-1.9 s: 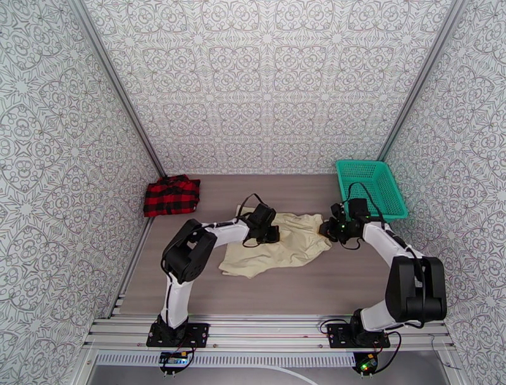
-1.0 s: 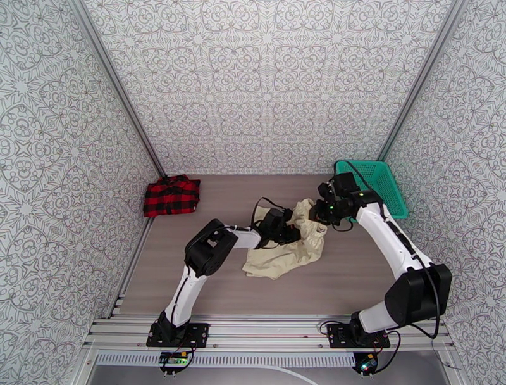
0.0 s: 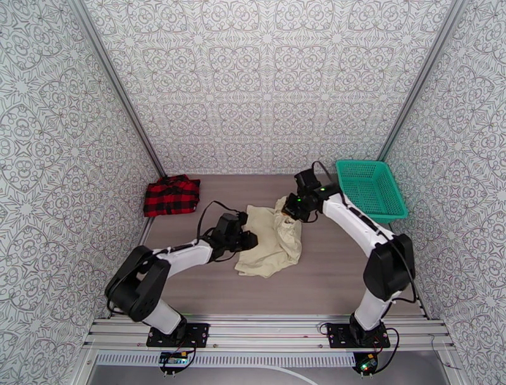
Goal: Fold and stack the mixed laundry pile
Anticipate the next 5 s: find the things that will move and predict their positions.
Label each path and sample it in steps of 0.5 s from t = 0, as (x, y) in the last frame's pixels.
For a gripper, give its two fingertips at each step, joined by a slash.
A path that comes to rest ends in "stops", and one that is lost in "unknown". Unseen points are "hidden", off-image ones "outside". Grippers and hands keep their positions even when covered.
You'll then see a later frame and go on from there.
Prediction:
beige shorts: (270, 241) (267, 241) (263, 241) (262, 241) (262, 241) (262, 241) (262, 241) (257, 240) (256, 238) (256, 235) (255, 233)
left gripper: (259, 245)/(259, 242) (240, 266)/(240, 263) (241, 264)/(241, 261) (239, 260)/(239, 257) (243, 252)/(243, 249) (266, 241)/(266, 238) (235, 243)/(235, 240) (222, 249)/(220, 243) (222, 255)/(222, 245) (223, 260)/(228, 246) (224, 265)/(234, 248)
right gripper: (281, 212)/(282, 209) (265, 214)/(266, 212) (247, 225)/(248, 222) (243, 230)/(244, 226) (250, 231)/(251, 224) (266, 233)/(267, 225) (262, 264)/(263, 252) (250, 276)/(250, 256) (248, 274)/(248, 255) (248, 270)/(248, 254) (248, 265)/(248, 252)

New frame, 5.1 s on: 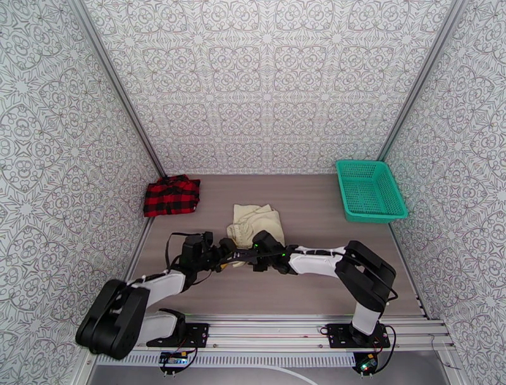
beige shorts: (255, 233) (256, 230) (256, 229) (256, 229) (256, 229) (256, 229) (253, 225) (234, 212) (216, 199) (196, 190) (177, 190)
left gripper: (225, 266)/(236, 248) (229, 262)/(239, 242) (229, 260)/(239, 241) (233, 261)/(242, 242) (237, 257)/(246, 235) (241, 255)/(247, 233) (241, 248)/(245, 228) (226, 223)/(229, 210) (212, 199)/(213, 191) (192, 184)/(193, 180) (170, 186)/(170, 182)
right gripper: (247, 265)/(247, 252) (249, 259)/(250, 249) (250, 256)/(251, 248) (250, 256)/(251, 248) (250, 256)/(251, 248) (250, 256)/(251, 248) (251, 255)/(252, 247) (257, 249)/(259, 240) (262, 243)/(266, 233) (264, 239)/(269, 228) (261, 237)/(266, 226)

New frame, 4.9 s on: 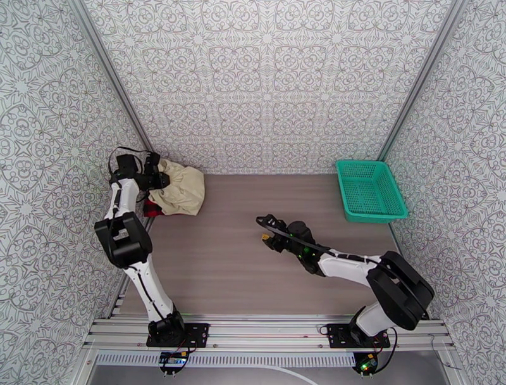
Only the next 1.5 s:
left gripper: (170, 184)/(170, 180) (170, 193)/(170, 189) (169, 186)/(168, 181) (204, 204)/(204, 197)
right gripper: (262, 237)/(266, 226) (260, 236)/(265, 224) (294, 226)/(306, 217) (325, 225)/(350, 224)

